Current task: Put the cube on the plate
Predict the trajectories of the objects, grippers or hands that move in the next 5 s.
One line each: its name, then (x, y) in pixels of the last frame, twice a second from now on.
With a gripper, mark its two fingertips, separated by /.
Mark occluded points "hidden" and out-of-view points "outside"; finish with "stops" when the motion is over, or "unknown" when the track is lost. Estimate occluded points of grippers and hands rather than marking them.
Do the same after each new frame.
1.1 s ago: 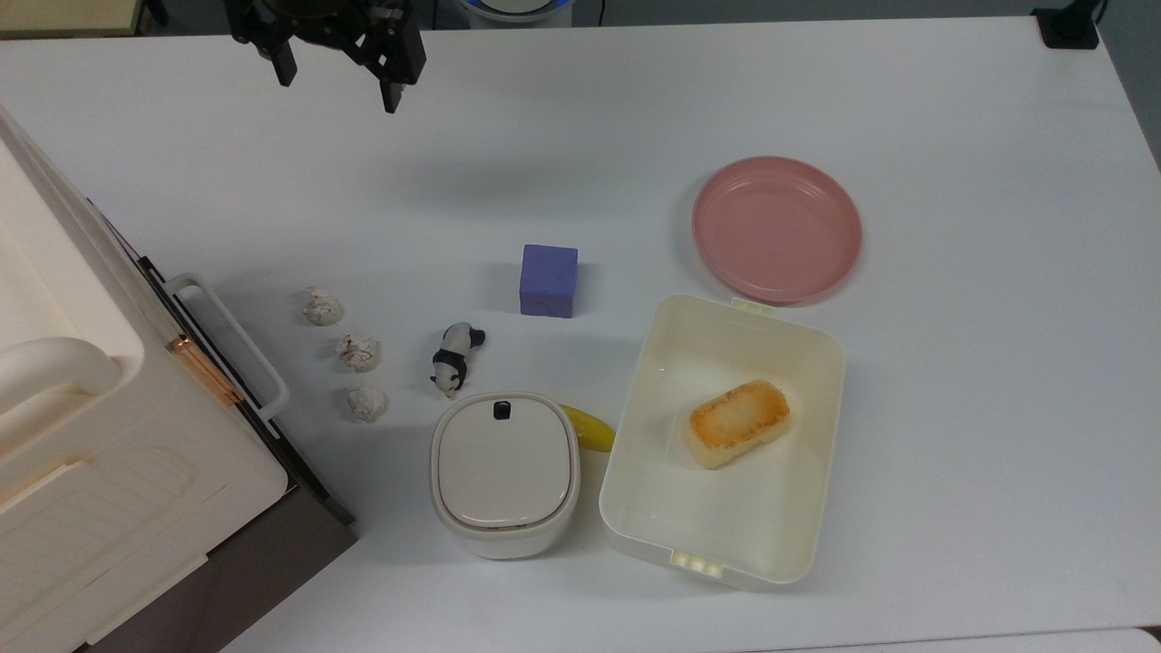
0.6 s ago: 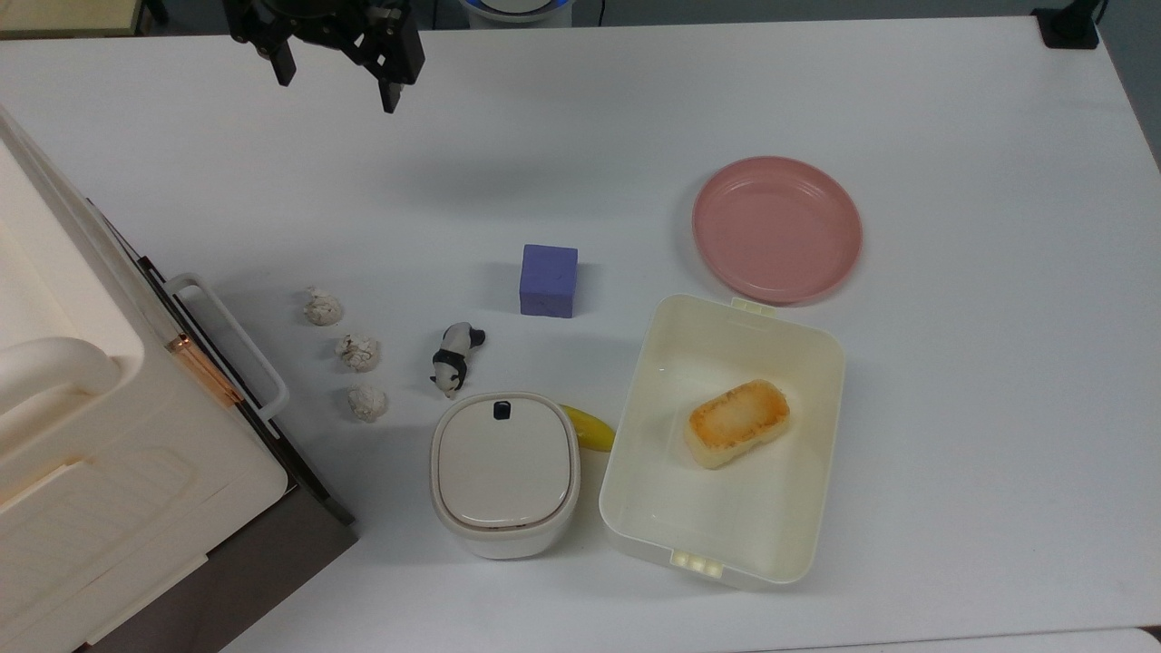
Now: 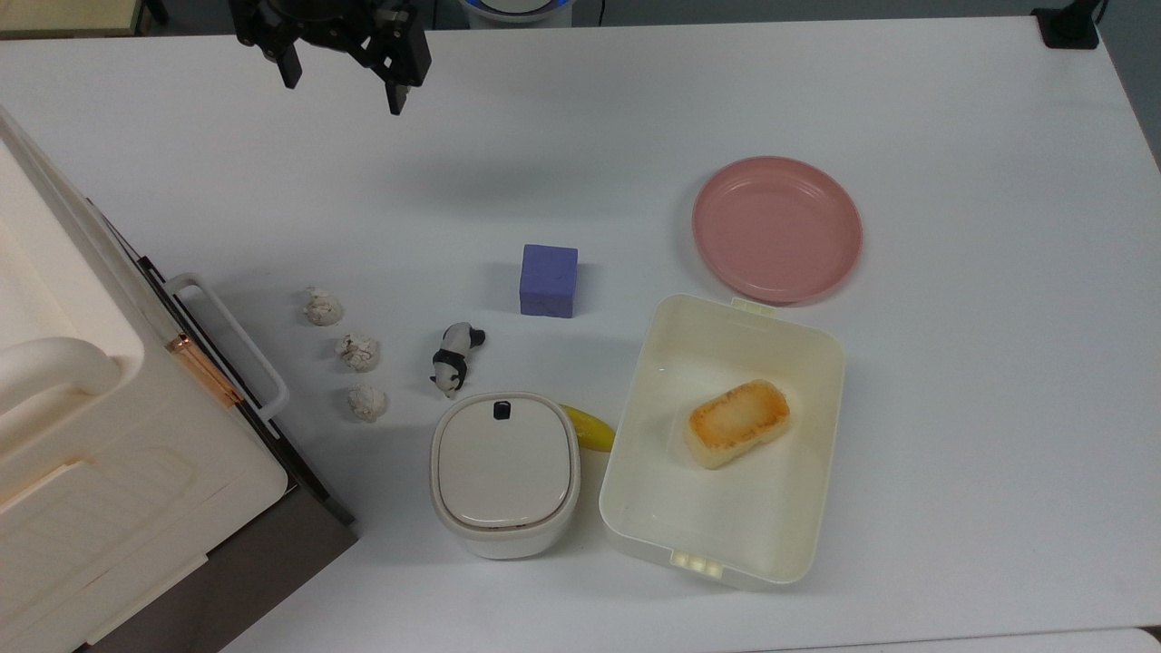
purple cube: (548, 281) (548, 281) (548, 281) (548, 281) (548, 281) (556, 278) (604, 252) (701, 211) (775, 206) (775, 218) (775, 218)
black two-finger gripper: (290, 85)/(395, 112) (301, 93)/(406, 118) (309, 98)/(412, 123) (351, 132)/(452, 150) (449, 221)/(541, 227) (517, 279)/(591, 282) (575, 254)/(634, 255) (670, 216)/(733, 213) (741, 202)/(812, 206) (654, 164)/(745, 175) (461, 113)/(563, 125)

